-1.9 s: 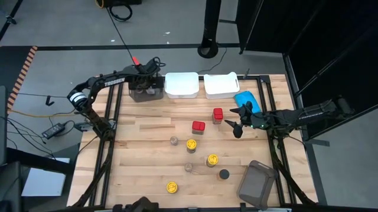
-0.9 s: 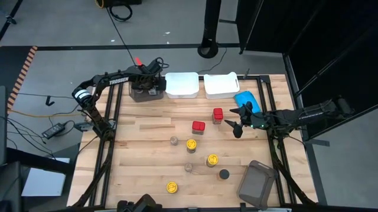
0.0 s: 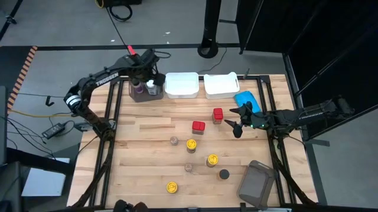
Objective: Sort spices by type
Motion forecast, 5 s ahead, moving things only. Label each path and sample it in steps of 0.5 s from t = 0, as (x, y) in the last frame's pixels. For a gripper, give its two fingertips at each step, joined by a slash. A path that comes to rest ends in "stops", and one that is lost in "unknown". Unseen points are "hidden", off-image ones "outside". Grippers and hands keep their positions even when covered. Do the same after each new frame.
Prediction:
red-lidded spice jar: (217, 116) (217, 116) (217, 116) (217, 116) (217, 116) (217, 116) (217, 116) (217, 116) (217, 115) (205, 95) (201, 72)
robot's left gripper: (148, 78)/(158, 81) (159, 74)/(167, 81) (160, 84)/(166, 92) (151, 85)/(156, 94) (149, 84)/(154, 92) stops
robot's right gripper: (224, 120)/(229, 110) (223, 110)/(230, 100) (222, 100)/(232, 92) (213, 116)/(223, 110) (213, 120)/(223, 115) (212, 115)/(222, 110) (212, 113)/(221, 108) (213, 114)/(221, 109) (214, 114)/(220, 110) (203, 97)/(210, 92) (199, 75)/(206, 71)

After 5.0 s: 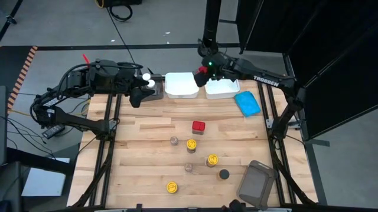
red-lidded spice jar: (201, 72) (196, 71) (189, 73) (190, 80) (191, 81) stops
robot's left gripper: (149, 83)/(154, 91) (148, 83)/(154, 91) (148, 83)/(154, 92) (148, 84)/(153, 92) (148, 84)/(153, 92) (148, 84)/(153, 92) (148, 84)/(153, 93) (147, 86)/(153, 94) (147, 86)/(153, 95) (144, 86)/(148, 94) (124, 79)/(129, 86)
robot's right gripper: (199, 75)/(206, 71) (192, 75)/(199, 71) (188, 77)/(194, 72) (188, 79)/(194, 74) (191, 82)/(196, 77) (190, 83)/(197, 77) (186, 78)/(192, 73) (191, 96)/(193, 87) (190, 122)/(189, 111) (197, 128)/(196, 117) (199, 132)/(198, 121)

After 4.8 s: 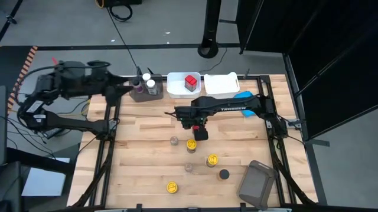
red-lidded spice jar: (198, 128) (198, 128) (198, 128) (198, 128) (199, 126) (197, 119) (183, 102) (177, 84) (182, 72) (183, 68) (183, 65)
robot's left gripper: (129, 80)/(134, 88) (124, 79)/(129, 86) (124, 79)/(129, 86) (124, 80)/(128, 87) (123, 79)/(128, 87) stops
robot's right gripper: (198, 132)/(197, 120) (198, 133)/(197, 123) (200, 132)/(199, 124) (201, 131)/(201, 124) (202, 130)/(201, 122) (199, 123)/(200, 115) (183, 106)/(185, 98) (178, 85)/(183, 78) (183, 74)/(189, 69) (184, 71)/(190, 67) (183, 66)/(190, 63)

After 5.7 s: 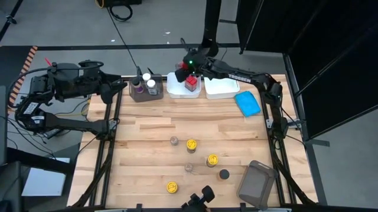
red-lidded spice jar: (181, 67) (180, 79) (184, 80) (184, 80) (184, 81) (184, 81) (185, 83) (185, 84) (186, 85) stops
robot's right gripper: (181, 71)/(187, 68) (179, 83)/(185, 80) (185, 82)/(192, 79) (185, 84)/(191, 81) (185, 77)/(192, 74) (184, 81)/(190, 78) (184, 90)/(190, 86) (185, 86)/(191, 82) stops

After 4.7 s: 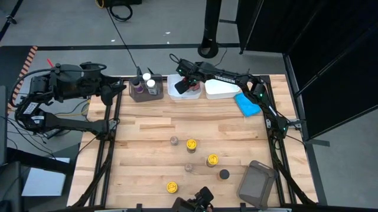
robot's right gripper: (184, 86)/(191, 82) (183, 89)/(189, 85) (182, 90)/(189, 85) (178, 82)/(185, 77) (180, 101)/(182, 92) (172, 126)/(171, 115) (178, 132)/(178, 122) (179, 136)/(179, 126) (201, 134)/(202, 124) (220, 158)/(224, 146) (226, 170)/(229, 159)

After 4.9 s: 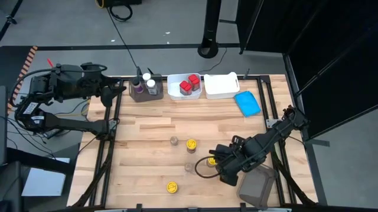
robot's right gripper: (226, 169)/(229, 157) (224, 173)/(228, 160) (225, 175)/(230, 162) (221, 180)/(226, 165) (222, 180)/(227, 166) (221, 180)/(226, 167) (222, 177)/(226, 168) (227, 173)/(230, 164) (235, 172)/(239, 163) (258, 174)/(266, 166) (256, 178)/(263, 171)

